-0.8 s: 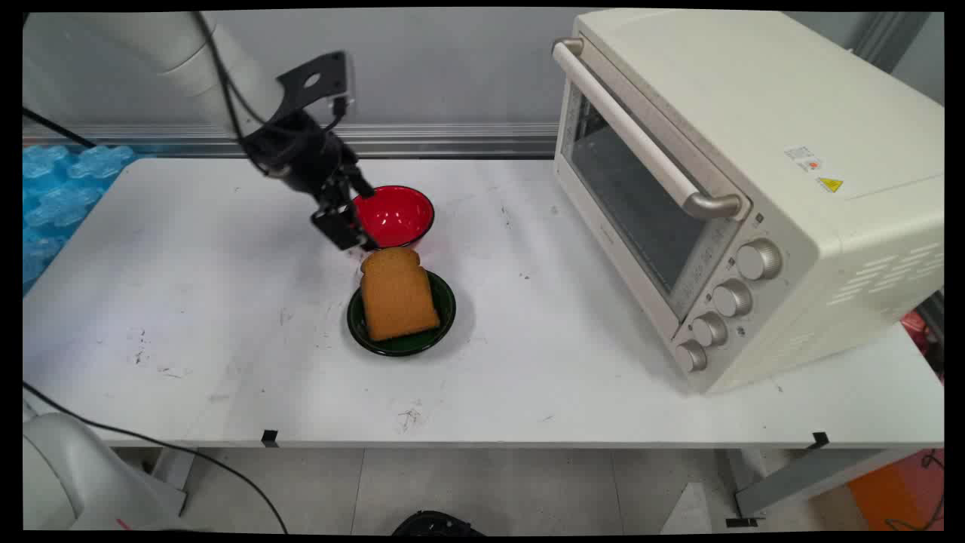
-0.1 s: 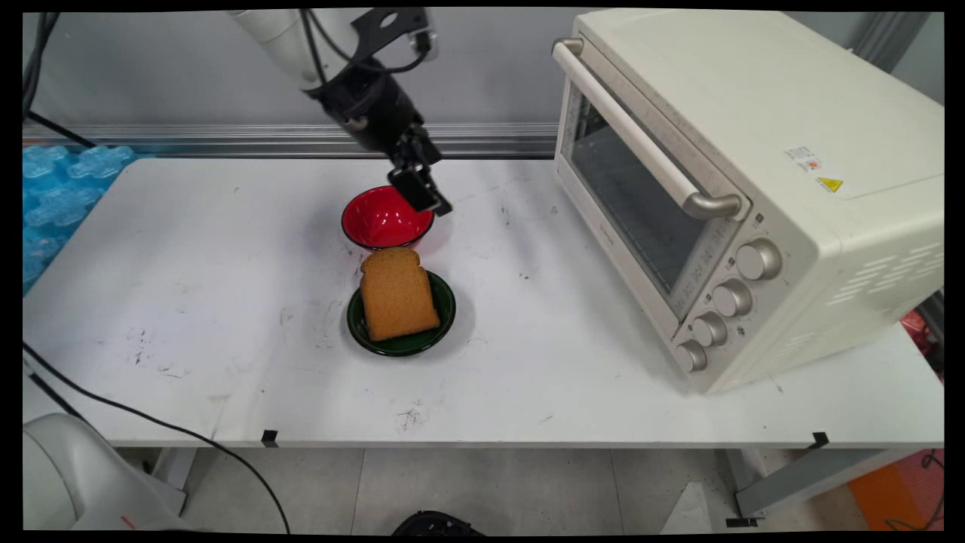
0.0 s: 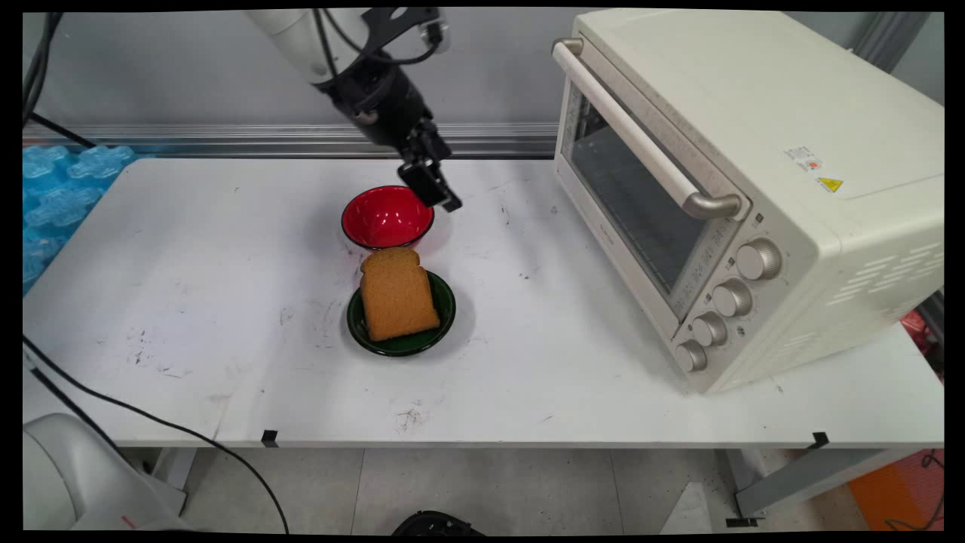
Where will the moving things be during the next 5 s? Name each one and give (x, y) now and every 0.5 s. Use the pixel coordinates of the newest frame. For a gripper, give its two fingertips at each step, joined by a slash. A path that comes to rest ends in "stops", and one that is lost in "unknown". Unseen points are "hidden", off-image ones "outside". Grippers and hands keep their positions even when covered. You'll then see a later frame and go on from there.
toaster oven door: (641, 189) (641, 189) (641, 189) (641, 189) (641, 189) (641, 189) (641, 189) (641, 189) (637, 189) (625, 195) (607, 206)
robot gripper: (455, 207)/(446, 155) (499, 180)/(488, 126) (537, 149)/(525, 97) (563, 110)/(548, 65) (594, 83)/(577, 44) (614, 85)/(597, 47) (634, 87)/(617, 49) (633, 100)/(616, 63) (620, 115)/(605, 76) (596, 133)/(582, 94) (565, 152)/(552, 113)

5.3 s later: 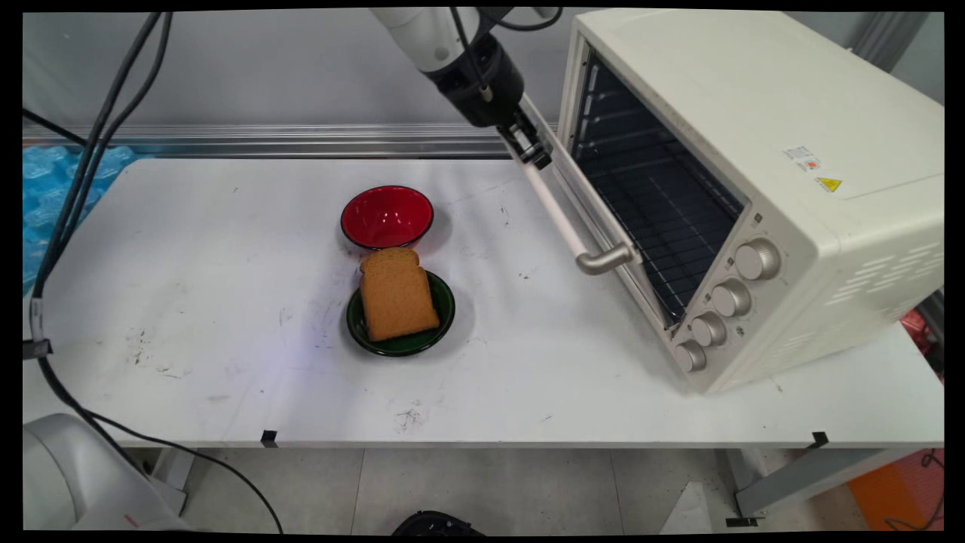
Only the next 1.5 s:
toaster oven door: (594, 214) (582, 223) (567, 234) (554, 246)
robot gripper: (544, 164)/(532, 125) (523, 184)/(512, 144) (502, 205)/(492, 164) (480, 230)/(470, 189)

